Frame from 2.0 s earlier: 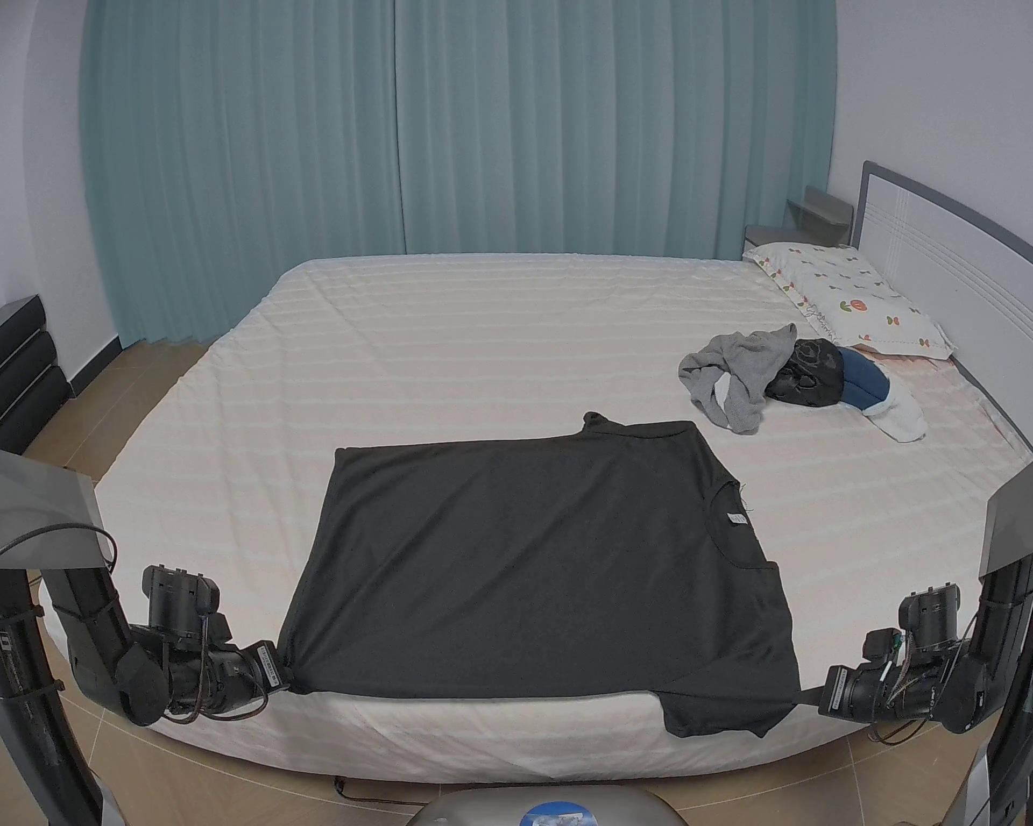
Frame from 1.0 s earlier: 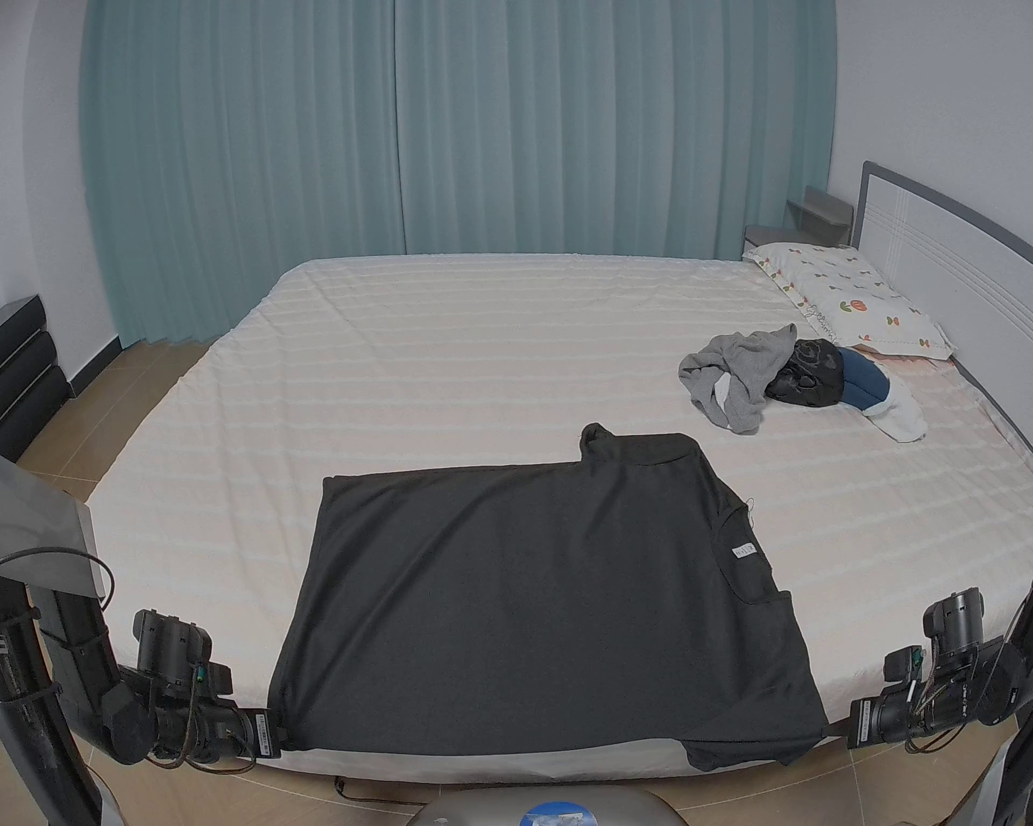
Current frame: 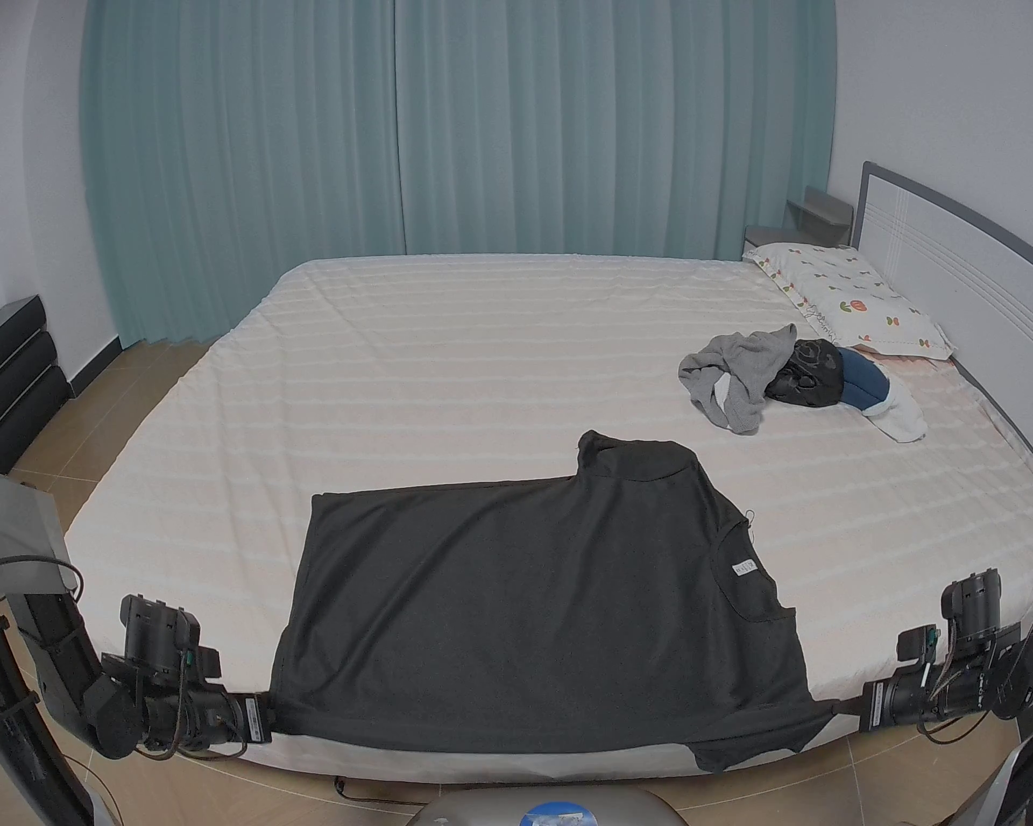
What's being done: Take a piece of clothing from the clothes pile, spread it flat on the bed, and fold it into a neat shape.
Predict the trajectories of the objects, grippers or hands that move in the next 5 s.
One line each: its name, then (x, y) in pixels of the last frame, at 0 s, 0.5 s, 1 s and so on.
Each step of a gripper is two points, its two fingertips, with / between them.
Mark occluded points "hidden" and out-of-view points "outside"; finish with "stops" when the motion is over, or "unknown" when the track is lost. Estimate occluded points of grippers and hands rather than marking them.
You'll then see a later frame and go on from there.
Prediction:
black T-shirt: (546, 618) (546, 598) (545, 583) (544, 584) (544, 582) (544, 582) (544, 582) (544, 587) (544, 611) stops
robot's left gripper: (266, 717)/(270, 717) (272, 629)/(276, 629) (268, 622)/(271, 621) (279, 614)/(282, 613) (297, 604)/(301, 602) (299, 609)/(314, 604) (272, 608)/(327, 578) (251, 603)/(301, 562) (261, 610)/(308, 562) (317, 664)/(375, 621) (331, 679)/(392, 641)
robot's right gripper: (839, 700)/(842, 699) (833, 624)/(836, 624) (821, 605)/(823, 606) (817, 598)/(820, 598) (793, 578)/(796, 578) (777, 587)/(780, 588) (763, 553)/(809, 580) (774, 562)/(812, 607) (767, 578)/(803, 622) (762, 590)/(800, 632) (760, 594)/(798, 636)

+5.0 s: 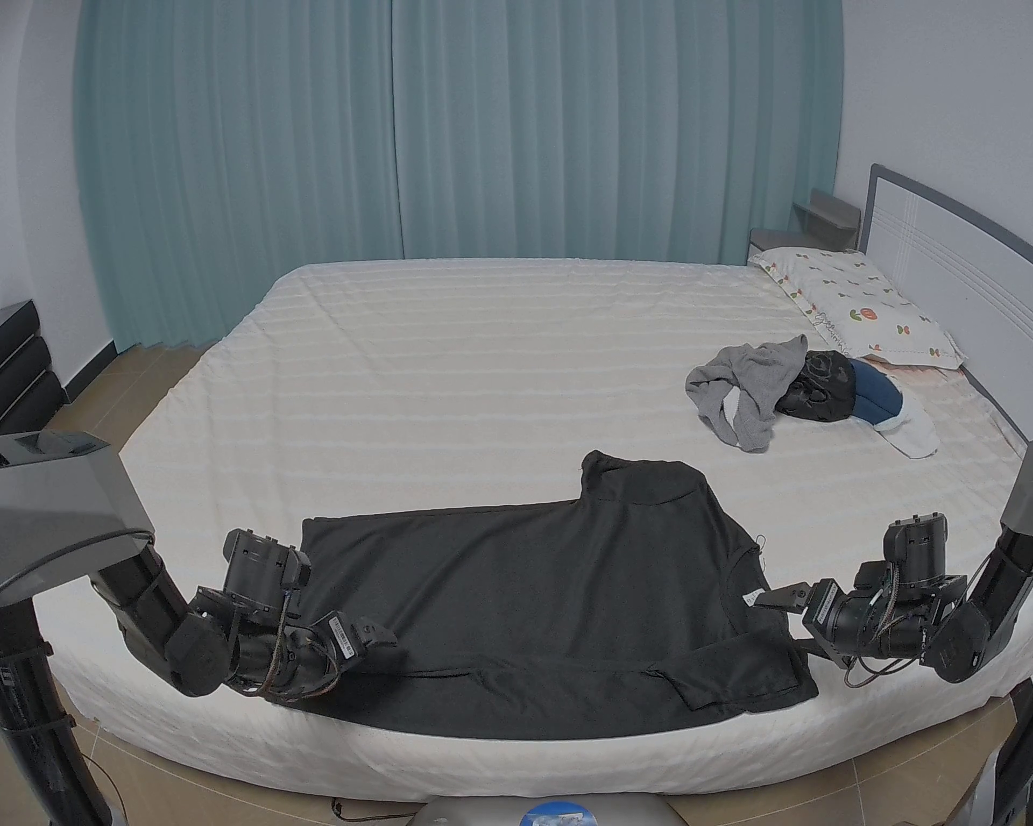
robot's left gripper: (331, 679)/(392, 641) (303, 621)/(359, 577) (273, 583)/(322, 531) (315, 659)/(373, 617) (328, 653)/(389, 615) (310, 602)/(359, 550) (300, 596)/(343, 540) (289, 608)/(340, 563) (305, 607)/(324, 592) (283, 609)/(286, 607) (277, 616)/(280, 613)

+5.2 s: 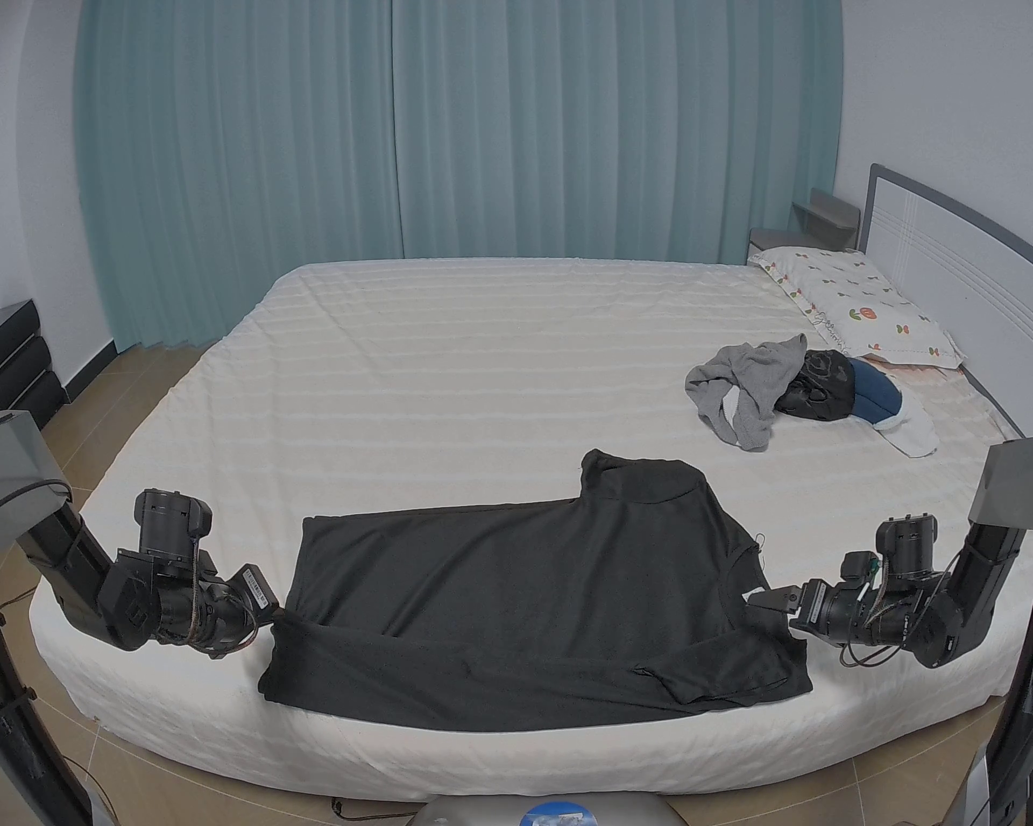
robot's left gripper: (277, 616)/(280, 614) (277, 616)/(280, 613) (277, 616)/(280, 613) (274, 619)/(278, 616) (264, 627)/(268, 624) (249, 640)/(252, 638) (234, 651)/(237, 649) (235, 653)/(238, 651) (252, 640)/(255, 638) (273, 642)/(277, 640) (280, 643)/(284, 641)
robot's right gripper: (752, 593)/(792, 616) (732, 592)/(771, 613) (743, 620)/(758, 626) (759, 619)/(762, 620) (798, 604)/(800, 605) (819, 611)/(821, 612) (823, 641)/(826, 641) (832, 640)/(834, 640) (817, 618)/(820, 618) (793, 609)/(796, 610) (773, 613)/(776, 613)

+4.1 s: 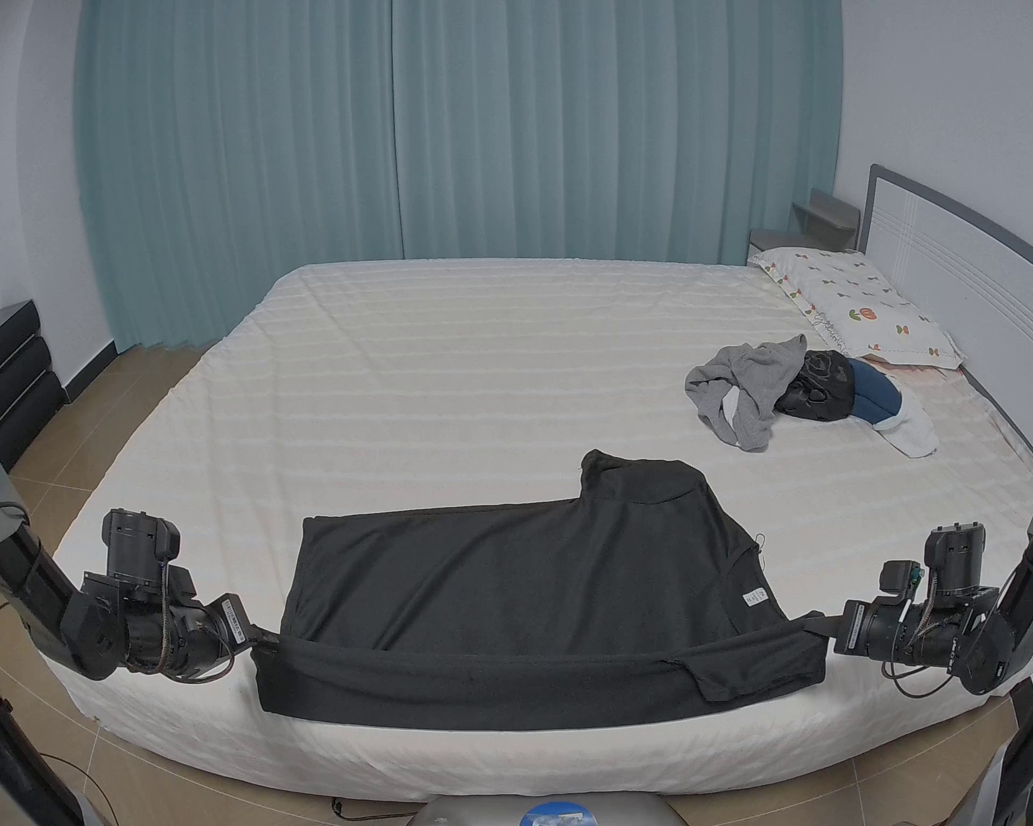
black T-shirt: (544, 610) (544, 609) (544, 609) (544, 608) (544, 608) (544, 613) (544, 633) stops
robot's left gripper: (256, 640)/(259, 638) (277, 643)/(281, 641) (281, 642)/(285, 640) (278, 646)/(295, 637) (257, 645)/(309, 608) (253, 633)/(302, 589) (253, 634)/(302, 591) (259, 583)/(306, 537) (297, 528)/(343, 497) (287, 540)/(330, 511) (299, 555)/(334, 532)
robot's right gripper: (811, 616)/(814, 616) (788, 612)/(791, 612) (771, 610)/(774, 611) (767, 610)/(771, 611) (753, 583)/(797, 608) (764, 568)/(797, 605) (762, 583)/(794, 619) (761, 587)/(794, 623) (759, 595)/(792, 630) stops

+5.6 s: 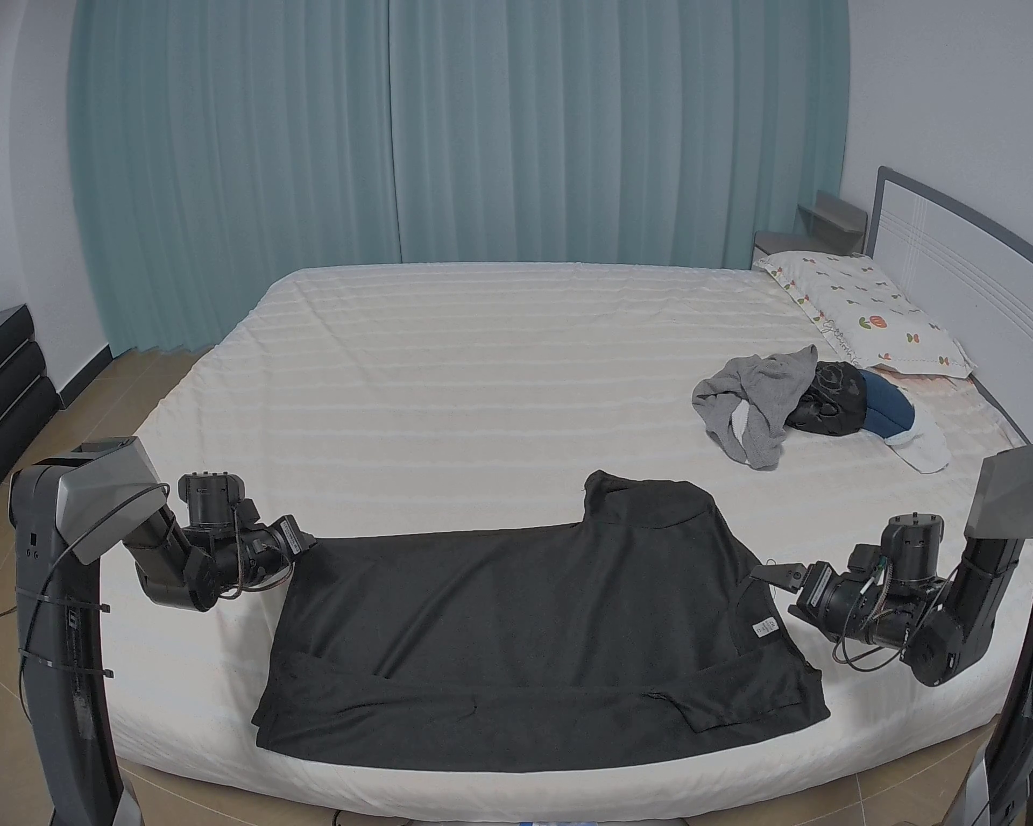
black T-shirt: (544, 639) (544, 637) (544, 637) (544, 637) (543, 635) (537, 626) (536, 627) (538, 642) (541, 660) (542, 666) (543, 672)
robot's left gripper: (309, 542)/(312, 540) (308, 539)/(310, 537) (307, 540)/(310, 538) (307, 539)/(310, 538) (304, 534)/(307, 532) (290, 515)/(292, 513) (286, 515)/(289, 513) (283, 532)/(286, 530) (276, 555)/(279, 554) (277, 618)/(281, 618) (268, 635)/(302, 635)
robot's right gripper: (757, 566)/(792, 602) (725, 507)/(769, 537) (692, 479)/(738, 505) (690, 488)/(720, 504) (716, 487)/(719, 489) (738, 466)/(740, 469) (744, 480)/(746, 482) (753, 509)/(755, 511) (766, 563)/(769, 564) (776, 627)/(778, 628) (757, 628)/(793, 639)

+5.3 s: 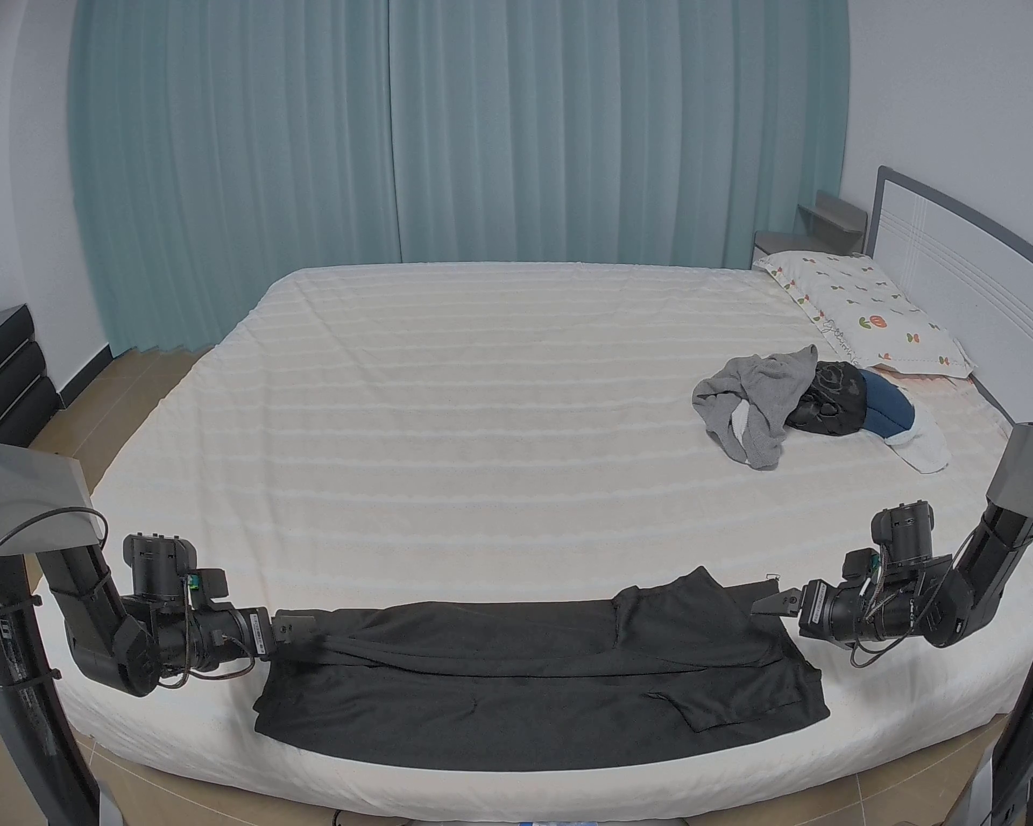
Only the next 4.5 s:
black T-shirt: (544, 676) (544, 676) (544, 676) (543, 675) (542, 674) (542, 674) (542, 674) (542, 674) (542, 674) (542, 650)
robot's left gripper: (254, 626)/(312, 622) (262, 602)/(313, 578) (276, 617)/(325, 592) (287, 597)/(290, 595) (274, 584)/(276, 582) (277, 591)/(279, 589) (277, 594)/(280, 592) (272, 603)/(287, 590) (251, 603)/(293, 565) (251, 617)/(294, 580)
robot's right gripper: (757, 601)/(803, 624) (757, 569)/(793, 615) (759, 563)/(792, 614) (761, 562)/(793, 612) (761, 558)/(793, 607) (759, 569)/(783, 603) (778, 577)/(780, 579) (774, 568)/(785, 583) (771, 550)/(801, 601) (771, 558)/(801, 609)

